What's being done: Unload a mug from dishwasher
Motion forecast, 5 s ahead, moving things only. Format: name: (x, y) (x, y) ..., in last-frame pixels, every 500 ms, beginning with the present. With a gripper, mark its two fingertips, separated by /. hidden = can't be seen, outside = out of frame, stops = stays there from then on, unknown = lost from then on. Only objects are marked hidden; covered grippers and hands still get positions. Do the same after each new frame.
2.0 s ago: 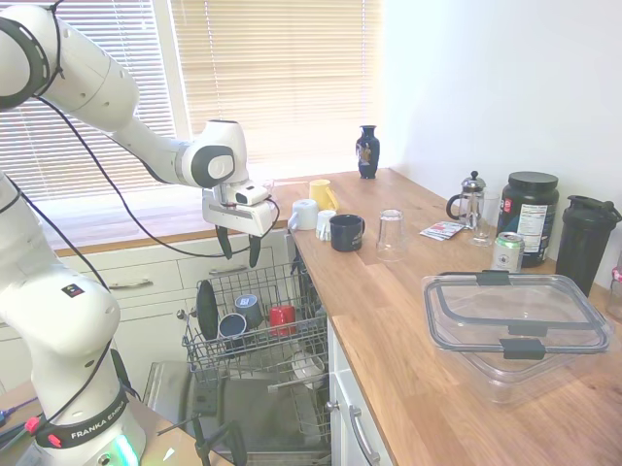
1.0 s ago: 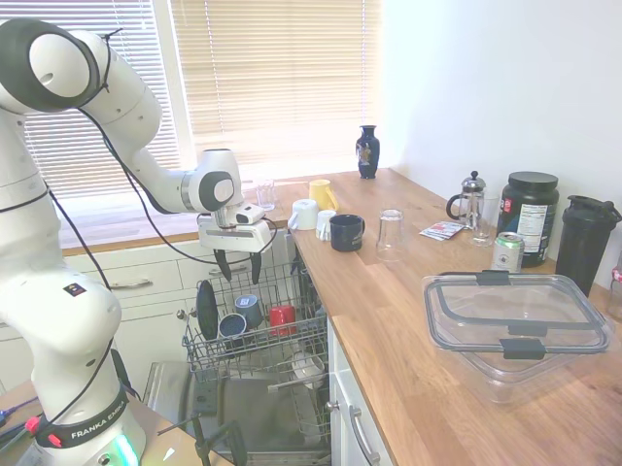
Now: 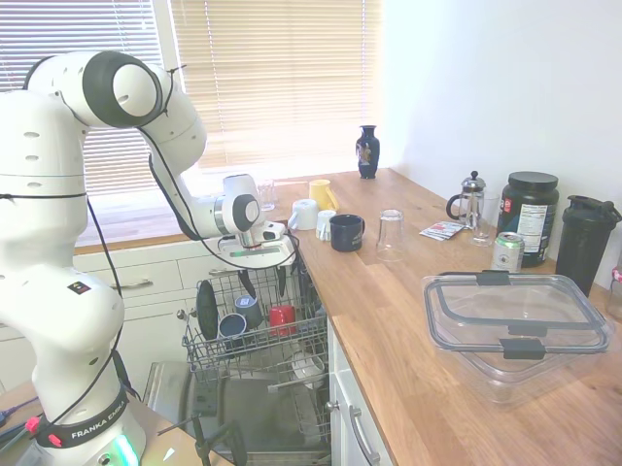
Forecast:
red mug: (283, 320) (283, 320) (283, 320) (283, 320) (283, 320) (283, 320) (283, 320) (283, 320) (283, 320) (283, 316) (281, 305)
gripper: (283, 293)/(257, 296) (282, 297)/(255, 303) (291, 305)/(265, 311) (292, 315)/(267, 321) (293, 324)/(268, 331) (293, 326)/(268, 333) (292, 330)/(267, 337) (293, 333)/(279, 336) (290, 337)/(283, 338) (288, 337)/(285, 337) (288, 323)/(285, 324)

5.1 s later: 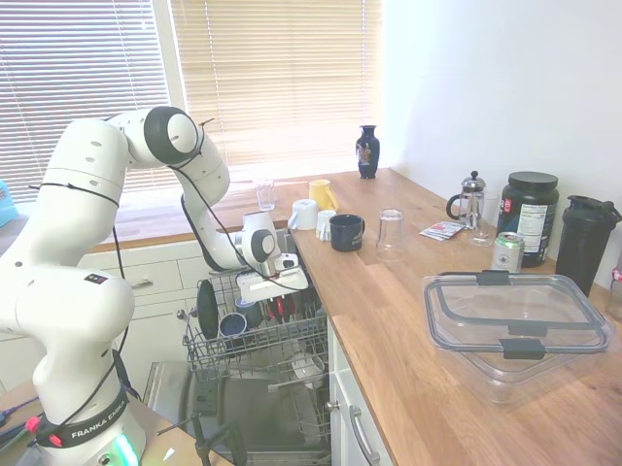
red mug: (281, 302) (280, 286) (286, 268) (299, 256) (312, 243) (326, 244) (336, 248) (337, 248) (343, 249) (345, 250) (347, 251)
gripper: (287, 320)/(285, 321) (285, 303)/(283, 304) (279, 285)/(276, 286) (285, 260)/(282, 260) (308, 260)/(306, 260) (326, 266)/(323, 266) (333, 268)/(330, 268) (333, 268)/(330, 268) (339, 269)/(337, 268) (341, 269)/(338, 269) (348, 269)/(338, 269)

